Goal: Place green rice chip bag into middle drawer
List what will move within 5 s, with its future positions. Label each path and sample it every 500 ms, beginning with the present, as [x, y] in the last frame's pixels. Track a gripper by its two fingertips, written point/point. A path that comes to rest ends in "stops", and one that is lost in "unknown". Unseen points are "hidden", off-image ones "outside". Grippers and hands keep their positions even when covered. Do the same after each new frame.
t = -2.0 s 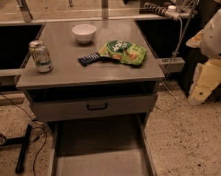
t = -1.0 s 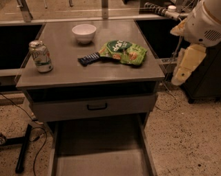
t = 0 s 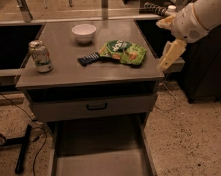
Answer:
robot gripper: [156, 24]/[159, 69] [151, 24]/[153, 67] [145, 26]/[146, 67] [140, 28]/[139, 64] [134, 29]/[133, 63] [130, 31]/[127, 63] [127, 35]/[124, 65] [127, 37]/[124, 64] [125, 42]/[122, 61] [125, 43]/[122, 58] [125, 42]/[122, 57]

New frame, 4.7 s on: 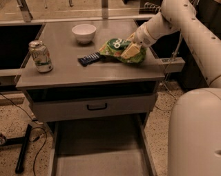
green rice chip bag: [123, 51] [123, 50] [123, 48] [124, 46] [129, 48] [136, 55] [145, 69] [144, 86] [138, 93] [132, 103] [124, 119]
robot gripper: [125, 43]/[122, 57] [125, 42]/[123, 56] [124, 40]/[123, 54] [126, 37]/[124, 51] [132, 39]/[130, 54] [139, 46]/[137, 62] [149, 59]/[147, 76] [148, 77]/[146, 94] [142, 85]/[141, 102] [135, 95]/[135, 112] [126, 112]/[127, 127]

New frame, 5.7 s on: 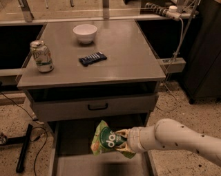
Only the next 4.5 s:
green rice chip bag: [113, 140] [111, 140] [110, 139] [107, 140] [106, 140] [107, 142] [107, 144] [107, 146] stops
robot gripper: [115, 133]/[115, 148] [113, 133]/[114, 147] [112, 133]/[113, 147] [110, 134]/[110, 148] [110, 133]/[110, 146] [111, 136]/[110, 149] [110, 138]/[109, 151] [109, 140]/[110, 152] [109, 139]/[109, 152] [109, 140]/[110, 153]

